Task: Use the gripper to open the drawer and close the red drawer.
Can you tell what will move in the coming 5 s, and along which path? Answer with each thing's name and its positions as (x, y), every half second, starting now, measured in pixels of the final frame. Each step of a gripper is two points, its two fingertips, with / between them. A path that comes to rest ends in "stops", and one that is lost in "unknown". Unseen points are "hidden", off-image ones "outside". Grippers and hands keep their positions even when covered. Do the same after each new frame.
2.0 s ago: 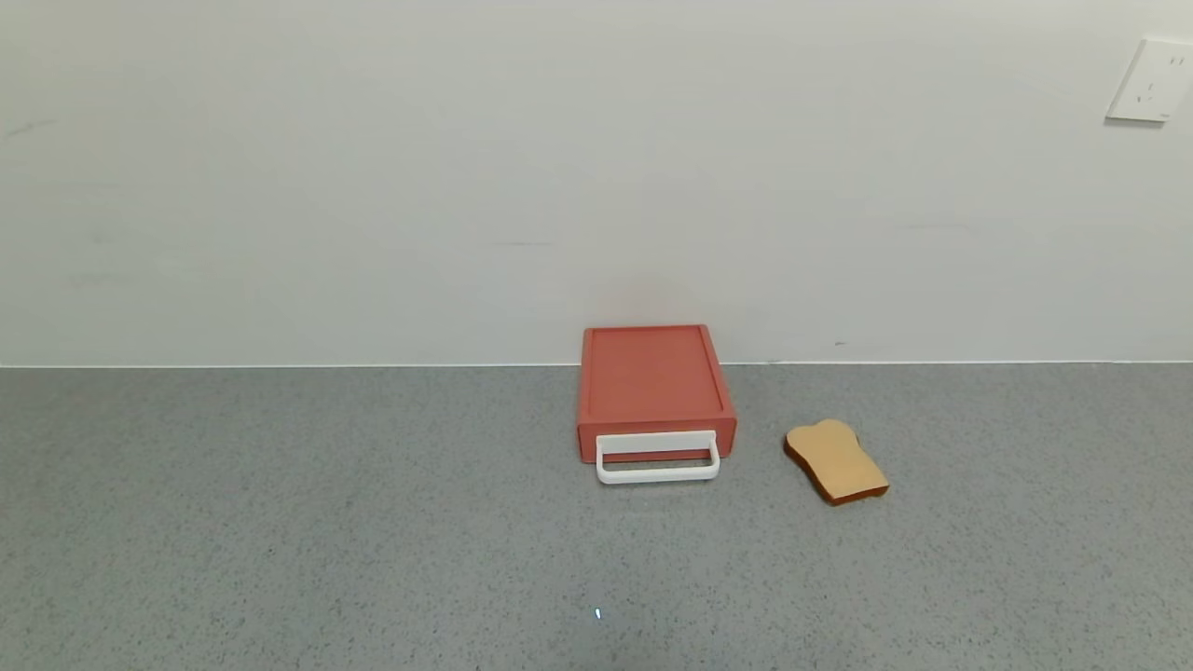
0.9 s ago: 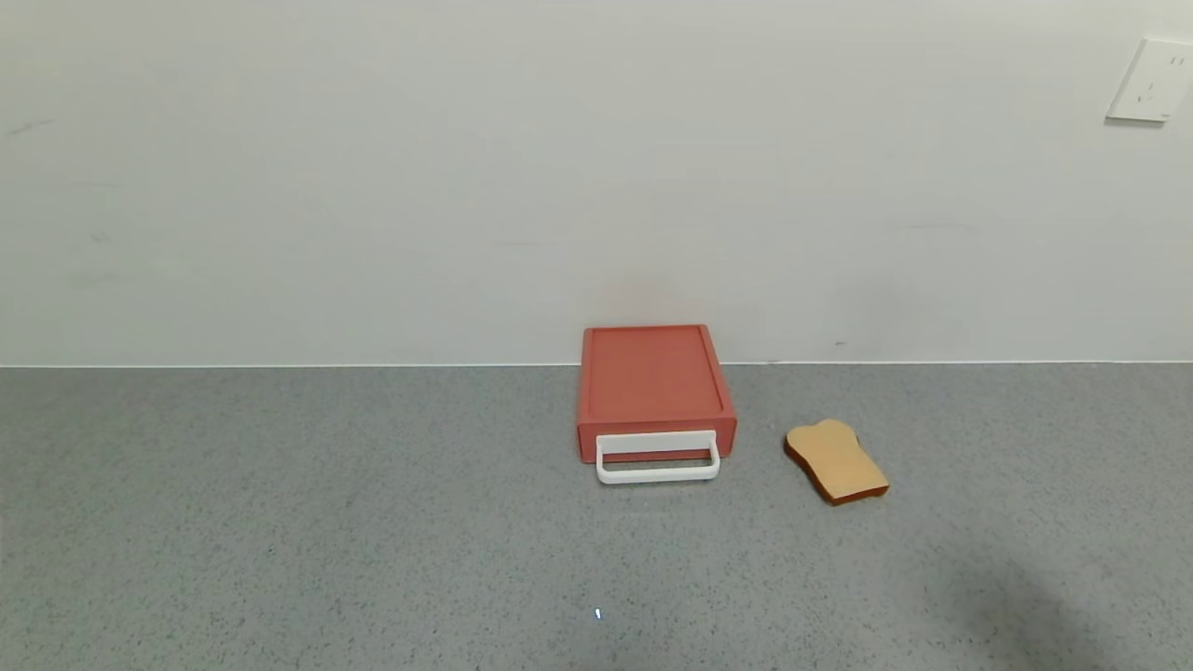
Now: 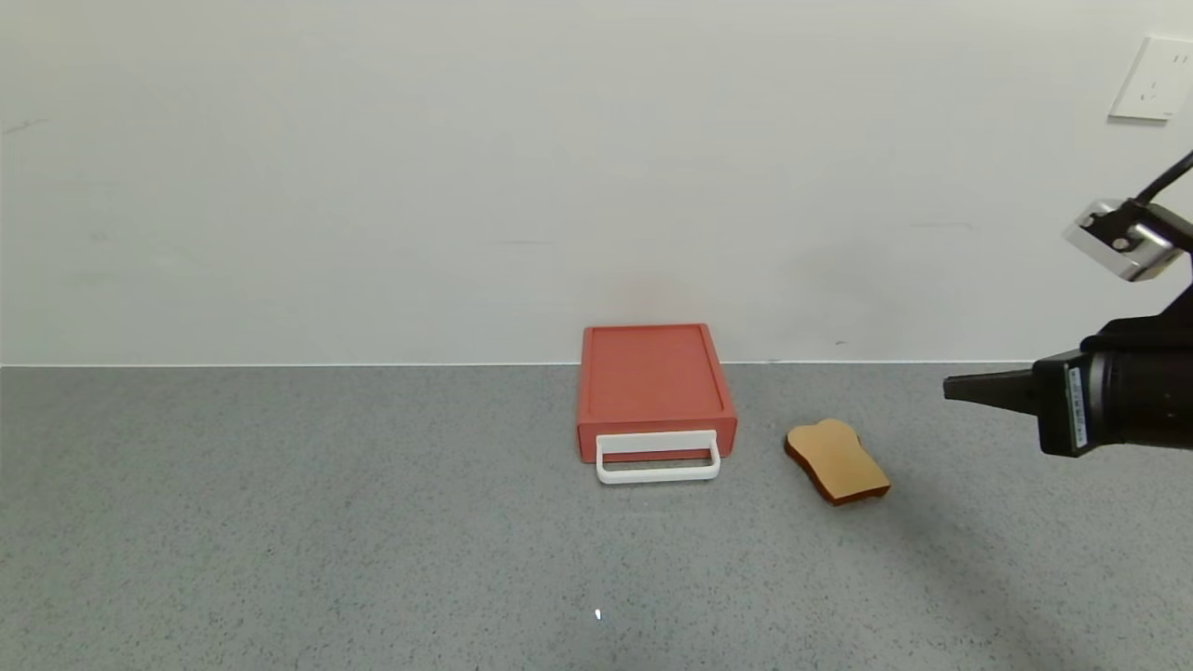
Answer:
red drawer with white handle: (656, 406) (656, 406) (656, 406) (656, 406) (656, 406) (656, 406) (656, 406) (656, 406) (657, 418) (659, 433) (660, 447)
robot's right gripper: (942, 390)/(947, 389) (858, 380)/(862, 379) (787, 390)/(791, 390) (728, 413)/(732, 412) (682, 436)/(686, 435) (670, 448)/(675, 447) (663, 446)/(667, 445) (662, 454)/(667, 453) (659, 468)/(663, 467) (663, 492)/(667, 491) (672, 518)/(676, 517)

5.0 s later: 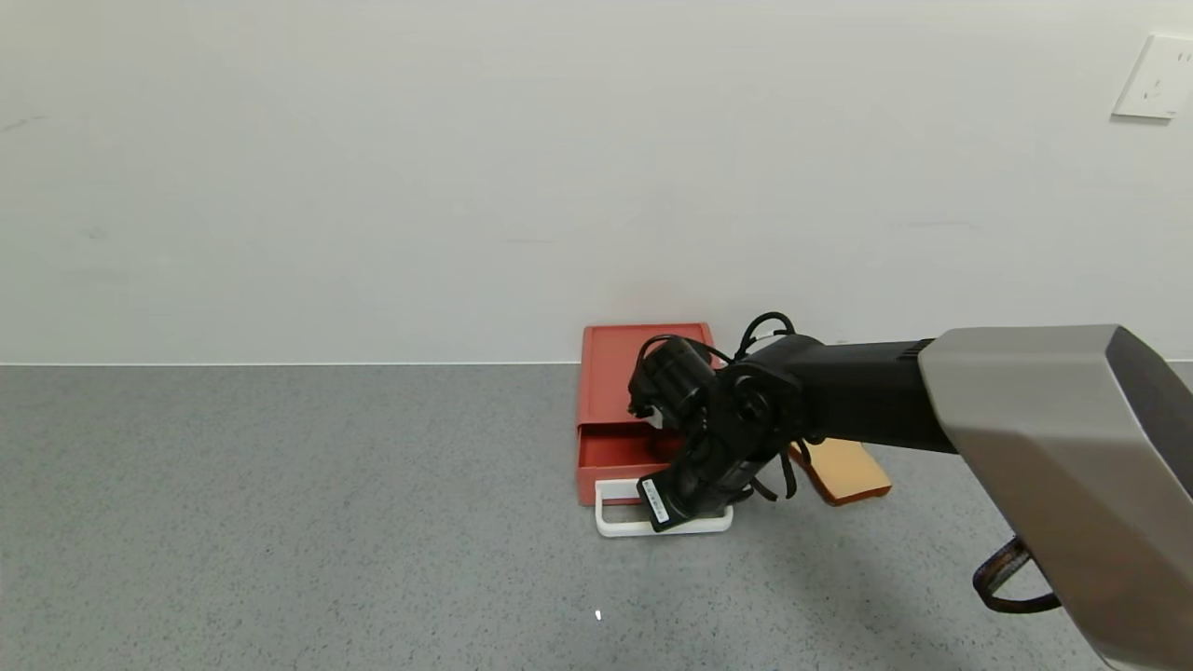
red drawer with white handle: (660, 447) (662, 463) (663, 482) (664, 493) (665, 502) stops
robot's right gripper: (672, 518)/(676, 517) (672, 539)/(676, 537) (675, 562)/(680, 560) (673, 579)/(678, 577) (678, 584)/(683, 582) (684, 549)/(689, 547) (727, 469)/(732, 468) (803, 437)/(806, 436) (843, 425)/(846, 424) stops

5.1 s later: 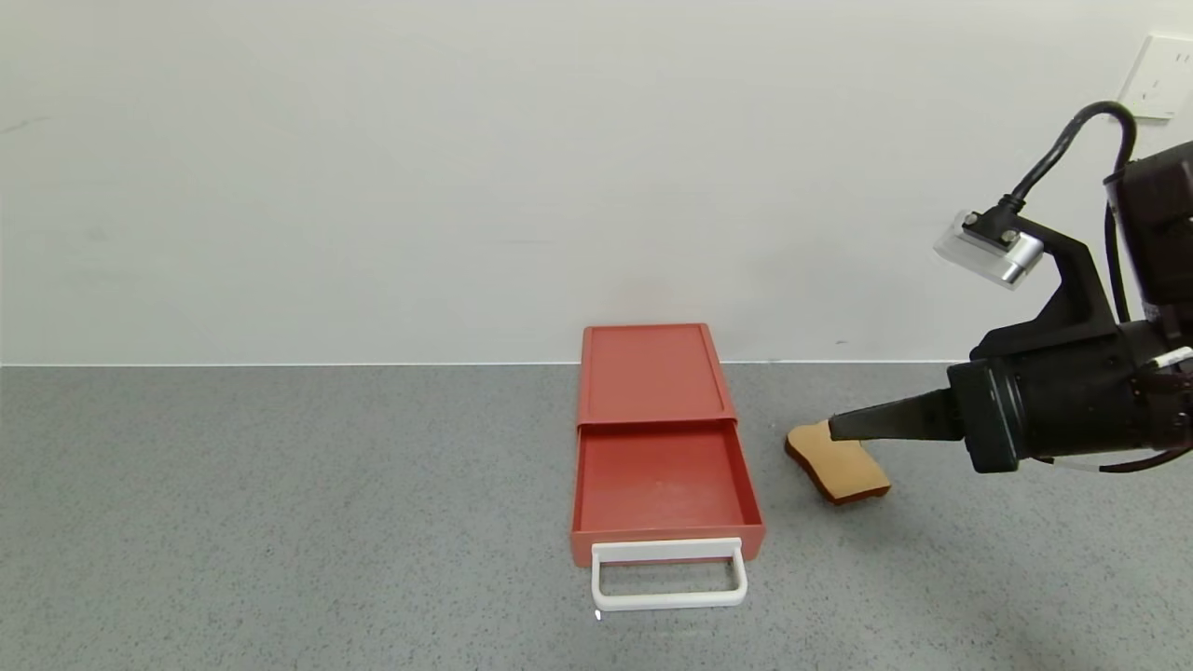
red drawer with white handle: (665, 503) (665, 503) (665, 503) (665, 503) (665, 503) (665, 503) (662, 493) (661, 480) (660, 461) (660, 442) (658, 428)
robot's right gripper: (833, 431)/(836, 430) (776, 508)/(781, 505) (727, 574)/(733, 572) (702, 619)/(707, 616) (691, 632)/(697, 629) (674, 615)/(680, 612) (664, 593)/(669, 591) (661, 573)/(667, 572) (655, 551)/(660, 549) (655, 530)/(660, 529) (654, 506)/(659, 504)

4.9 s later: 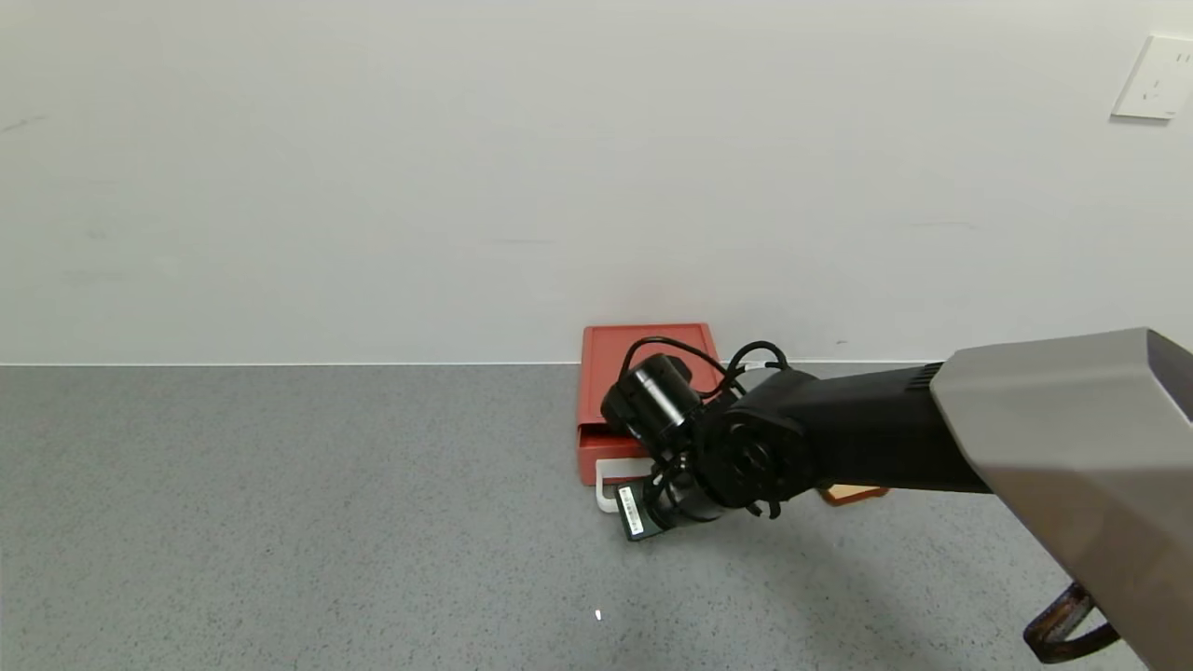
robot's right gripper: (654, 510)/(659, 508) (654, 492)/(659, 491) (654, 481)/(659, 479) (652, 473)/(656, 472) (654, 483)/(658, 482) (657, 493)/(661, 491) (656, 486)/(660, 484) (659, 480)/(664, 478) (707, 439)/(712, 437) (810, 414)/(815, 413) (854, 422)/(859, 420)

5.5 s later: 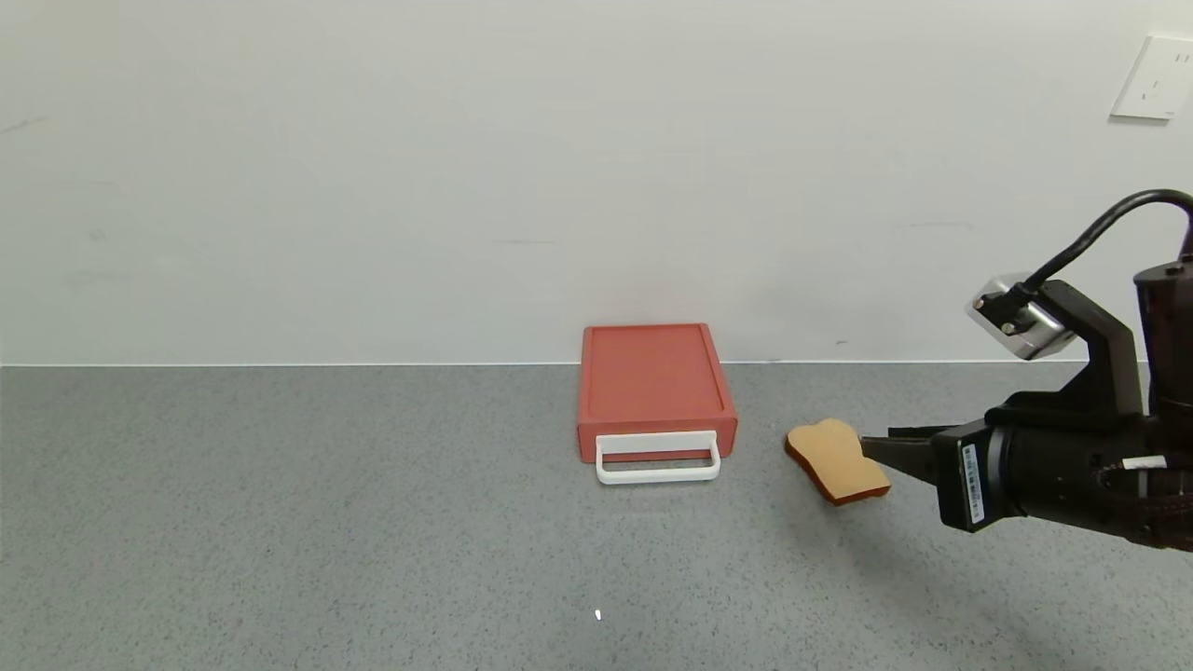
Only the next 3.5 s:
robot's right gripper: (866, 447)/(893, 438) (900, 490)/(966, 466) (1041, 532)/(1133, 500) outside outside outside outside outside

